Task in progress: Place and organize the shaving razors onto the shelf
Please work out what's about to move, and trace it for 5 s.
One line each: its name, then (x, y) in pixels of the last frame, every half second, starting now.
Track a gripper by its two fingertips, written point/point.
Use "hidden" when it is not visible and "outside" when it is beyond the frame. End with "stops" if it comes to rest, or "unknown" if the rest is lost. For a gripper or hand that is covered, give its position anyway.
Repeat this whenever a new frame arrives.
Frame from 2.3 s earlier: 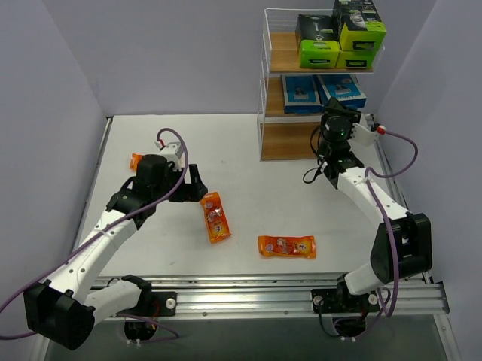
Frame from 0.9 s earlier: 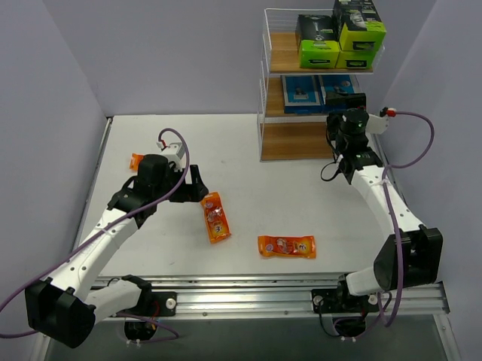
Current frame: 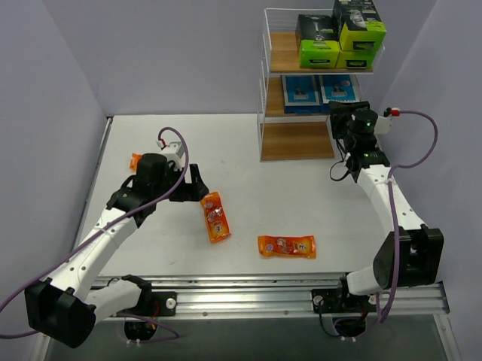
robot's left gripper: (186, 189)/(208, 190) (186, 189)/(208, 190) (186, 190)/(208, 191) (187, 190)/(209, 191) (181, 188)/(204, 189) (170, 186)/(195, 186) (162, 185)/(188, 183) (146, 181)/(173, 178) stops
robot's right gripper: (331, 103)/(332, 113) (329, 100)/(330, 106) (331, 98)/(331, 103) (333, 96)/(333, 103) (340, 89)/(341, 106) (334, 124)/(339, 138) (274, 178)/(286, 181) (234, 231)/(245, 226) (212, 230)/(221, 226) (213, 234)/(222, 230) (215, 235)/(221, 232)

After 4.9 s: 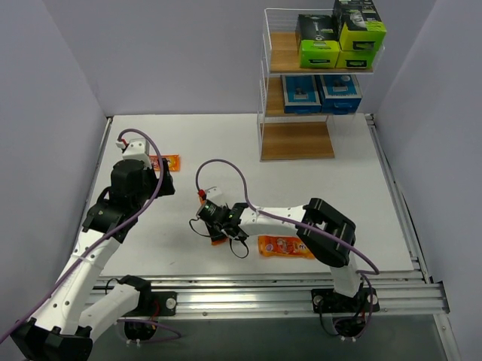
orange razor pack: (214, 219) (211, 218) (234, 221) (278, 187) (281, 173) (281, 160) (282, 157) (281, 164) (281, 171) stops
robot's left gripper: (143, 181)/(171, 178) (144, 181)/(172, 178) (144, 181)/(172, 178) (146, 181)/(173, 179) (147, 182)/(175, 179) (149, 182)/(176, 180) (152, 183)/(179, 181) (153, 183)/(180, 181) stops
robot's right gripper: (215, 234)/(221, 231) (216, 233)/(219, 231) (234, 236)/(237, 235) (270, 205)/(274, 205) (282, 185)/(285, 186) (277, 169)/(280, 169) (273, 158)/(284, 160) (285, 158)/(295, 160) (284, 182)/(292, 185) (273, 181)/(281, 186) (273, 175)/(280, 181)

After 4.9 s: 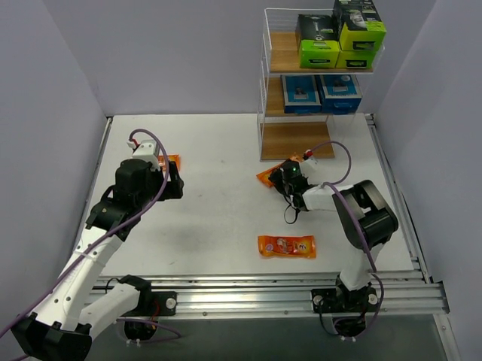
orange razor pack: (281, 170) (281, 166) (282, 164) (284, 161) (284, 157) (283, 154) (282, 152) (281, 149) (279, 147) (275, 145) (273, 143)
robot's left gripper: (156, 183)/(183, 182) (157, 183)/(184, 183) (158, 183)/(184, 183) (158, 183)/(185, 183) (159, 184)/(185, 184) (160, 184)/(187, 184) (161, 184)/(187, 184) (161, 184)/(188, 185) (163, 185)/(189, 185) stops
robot's right gripper: (273, 175)/(280, 181) (275, 171)/(280, 176) (277, 170)/(280, 173) (281, 170)/(282, 171) (282, 163)/(284, 165) (283, 161)/(285, 164) (282, 157)/(285, 160) (285, 153)/(287, 155) (283, 151)/(283, 152) (280, 148)/(281, 149) (279, 146)/(279, 146)

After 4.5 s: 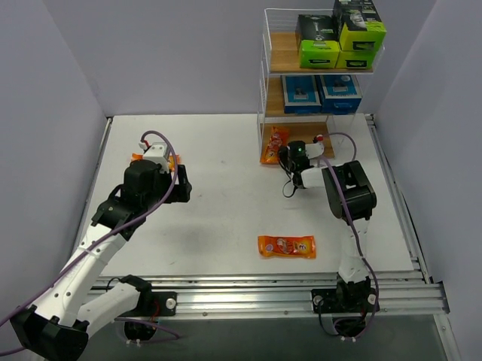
orange razor pack: (287, 247) (287, 247) (287, 247) (287, 247) (287, 247) (287, 247) (287, 247) (287, 247) (287, 245) (286, 243) (285, 235)
robot's right gripper: (280, 148)/(281, 149) (279, 146)/(279, 146) (279, 141)/(279, 141) (281, 137)/(283, 141) (286, 145)/(290, 153) (287, 161)/(294, 168) (254, 214)/(265, 214) (260, 230)/(275, 226) (269, 240)/(285, 238) (277, 250)/(288, 250) (272, 247)/(282, 248)

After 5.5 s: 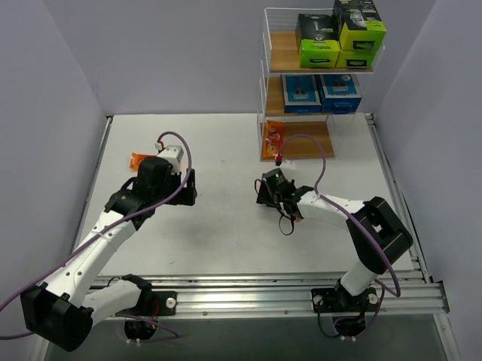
orange razor pack: (281, 201) (282, 200) (282, 198) (281, 196) (279, 189) (277, 184) (280, 188) (294, 178) (297, 161) (295, 145) (294, 139)
robot's right gripper: (260, 198)/(272, 200) (274, 183)/(284, 185) (283, 211)/(295, 214) (283, 210)/(295, 214) (284, 206)/(288, 207) (283, 203)/(283, 203) (284, 206)/(284, 206) (297, 198)/(297, 198) (297, 176)/(297, 176) (296, 161)/(296, 161) (295, 155)/(295, 155)

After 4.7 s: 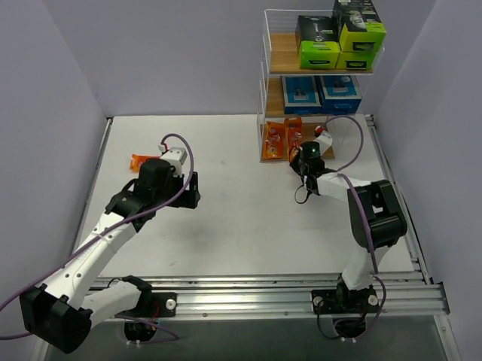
robot's left gripper: (175, 192)/(200, 196) (176, 192)/(201, 196) (176, 192)/(201, 196) (177, 192)/(201, 196) (177, 192)/(201, 197) (177, 192)/(201, 196) (175, 191)/(200, 196) (168, 189)/(194, 192) (146, 182)/(175, 182) (150, 181)/(150, 181) (140, 182)/(161, 180)
robot's right gripper: (295, 156)/(295, 156) (295, 153)/(295, 153) (296, 150)/(296, 150) (296, 152)/(296, 152) (297, 149)/(298, 149) (297, 148)/(300, 149) (303, 147)/(309, 151) (282, 178)/(289, 181) (230, 179)/(239, 178) (177, 164)/(187, 161) (172, 167)/(183, 164)

